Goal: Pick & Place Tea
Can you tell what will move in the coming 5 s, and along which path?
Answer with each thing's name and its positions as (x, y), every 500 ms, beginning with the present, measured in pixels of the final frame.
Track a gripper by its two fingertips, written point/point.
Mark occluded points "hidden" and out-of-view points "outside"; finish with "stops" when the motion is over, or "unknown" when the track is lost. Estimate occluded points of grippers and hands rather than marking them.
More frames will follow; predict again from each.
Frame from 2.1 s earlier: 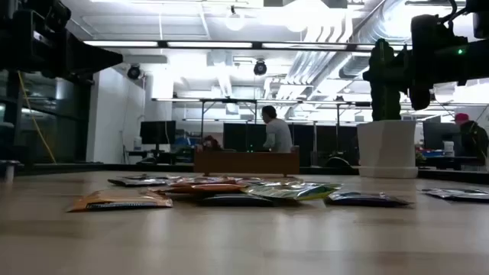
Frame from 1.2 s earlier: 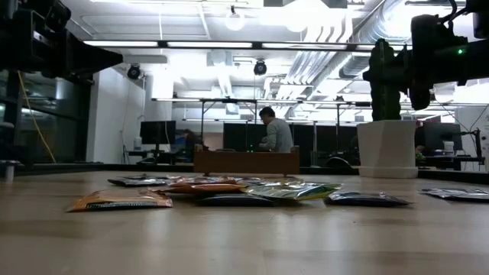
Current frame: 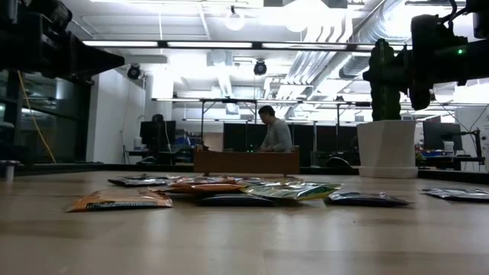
robot's left gripper: (125, 66)/(125, 66) (126, 69)/(126, 69) (125, 66)/(125, 66) (128, 67)/(127, 66) (134, 68)/(131, 66) (161, 70)/(156, 66) (207, 93)/(200, 89) (200, 122)/(191, 113) (208, 120)/(202, 112) (264, 113)/(262, 104) (307, 142)/(307, 140)
robot's right gripper: (361, 78)/(362, 79) (361, 78)/(362, 79) (361, 78)/(362, 79) (361, 76)/(361, 77) (358, 71)/(358, 71) (347, 104)/(347, 105) (343, 106)/(343, 107) (335, 116)/(335, 117) (309, 137)/(309, 137) (316, 156)/(317, 156) (336, 170)/(336, 170)

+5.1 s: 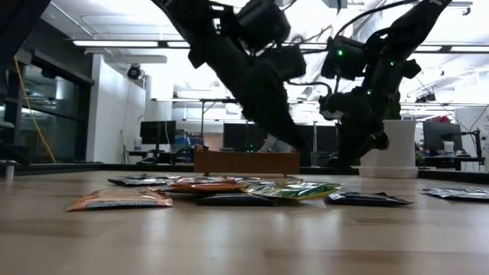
robot's left gripper: (304, 150)/(305, 148) (305, 161)/(305, 160) (321, 148)/(321, 148) (320, 152)/(320, 152) (313, 179)/(313, 179) (287, 206)/(287, 206) (281, 208)/(281, 208) (281, 208)/(281, 208) (281, 209)/(281, 209) (281, 209)/(281, 209) (284, 200)/(284, 200)
robot's right gripper: (340, 172)/(340, 172) (340, 167)/(340, 168) (338, 166)/(338, 167) (338, 166)/(338, 167) (337, 166)/(338, 167) (327, 157)/(328, 157) (319, 155)/(326, 166) (307, 166)/(318, 181) (297, 174)/(305, 188) (304, 184)/(305, 185) (302, 181)/(302, 181)

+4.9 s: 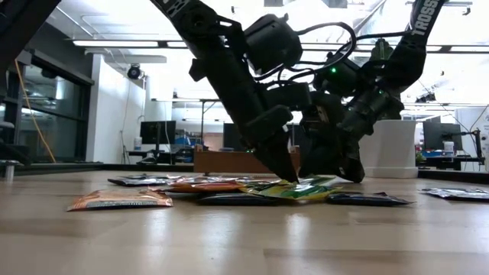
green and yellow tea packet: (304, 183) (303, 184) (290, 159) (280, 120) (255, 109) (243, 127) (246, 142) (248, 147) hidden hidden hidden
robot's left gripper: (283, 205)/(283, 205) (265, 166)/(265, 166) (250, 102)/(250, 102) (234, 76)/(234, 75) (197, 62)/(197, 60) (187, 45)/(186, 43) (187, 49)/(186, 47) (187, 51)/(186, 50) (188, 54)/(187, 52) (188, 76)/(187, 75) (190, 100)/(189, 98)
robot's right gripper: (302, 182)/(302, 182) (304, 184)/(304, 184) (291, 147)/(291, 147) (286, 103)/(286, 103) (260, 98)/(260, 98) (245, 118)/(245, 118) (251, 130)/(251, 130) (251, 131)/(251, 131) (251, 130)/(254, 133) (238, 109)/(242, 115) (244, 126)/(245, 128)

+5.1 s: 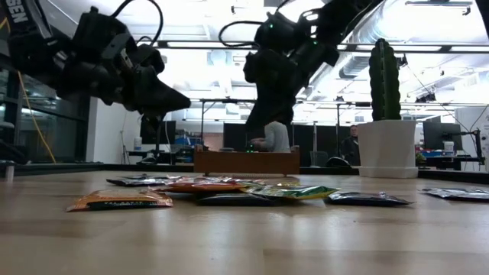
green and yellow tea packet: (290, 192) (290, 192) (290, 192) (289, 181) (288, 177) (290, 183) stops
orange tea packet: (206, 188) (206, 188) (206, 188) (202, 187) (196, 185) (191, 185) (191, 185) (190, 185) stops
robot's left gripper: (191, 104)/(190, 102) (187, 124)/(186, 122) (169, 134)/(167, 132) (158, 158)/(157, 157) (150, 182)/(149, 181) (170, 178)/(170, 176) (180, 170)/(181, 158) (176, 185)/(181, 167) (193, 192)/(201, 176) (189, 195)/(194, 180) (186, 192)/(191, 177)
robot's right gripper: (246, 128)/(246, 128) (252, 132)/(252, 132) (256, 131)/(256, 131) (241, 164)/(241, 164) (245, 194)/(245, 194) (248, 196)/(248, 196) stops

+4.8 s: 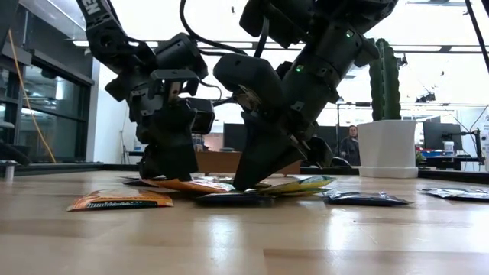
green and yellow tea packet: (219, 181) (219, 181) (219, 181) (219, 181) (219, 181) (209, 176) (202, 151) (211, 133) (228, 128) (244, 123) (244, 134)
orange tea packet: (186, 186) (186, 186) (182, 188) (180, 188) (180, 189) (174, 190) (170, 191) stops
robot's left gripper: (187, 191)/(192, 177) (186, 193)/(192, 179) (184, 199)/(190, 184) (186, 195)/(189, 188) (187, 192)/(187, 192) (185, 187)/(185, 187) (180, 151)/(180, 150) (207, 97)/(207, 97) (222, 105)/(222, 105) (236, 113)/(236, 113) (243, 121)/(243, 121)
robot's right gripper: (249, 198)/(249, 198) (247, 197)/(247, 197) (236, 190)/(236, 190) (231, 186)/(231, 186) (229, 183)/(229, 183) (235, 112)/(235, 112) (289, 80)/(292, 84) (319, 99)/(321, 100) (348, 65)/(350, 67) (380, 26)/(382, 29) (393, 25)/(394, 28)

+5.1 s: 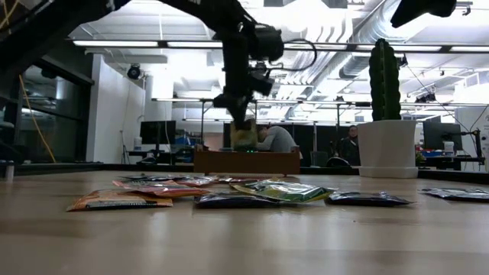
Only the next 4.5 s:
green and yellow tea packet: (244, 136) (245, 142) (246, 146) (246, 156) stops
green and yellow tea packet: (283, 192) (283, 192) (283, 192) (283, 192) (283, 192) (283, 192) (283, 192) (283, 192) (281, 192) (273, 194)
robot's left gripper: (240, 124)/(240, 124) (241, 134)/(241, 134) (245, 135)/(244, 136) (238, 124)/(236, 128) (221, 110)/(221, 111) (190, 133)/(189, 132) (214, 133)/(212, 132) (217, 157)/(213, 156) (229, 148)/(226, 146) (225, 169)/(222, 168)
robot's right gripper: (393, 25)/(394, 28) (392, 25)/(393, 28) (392, 25)/(393, 28) (390, 24)/(391, 28) (377, 42)/(377, 43) (330, 58)/(330, 58) (309, 112)/(309, 112) (316, 176)/(316, 176) (313, 184)/(313, 184) (309, 203)/(309, 203)

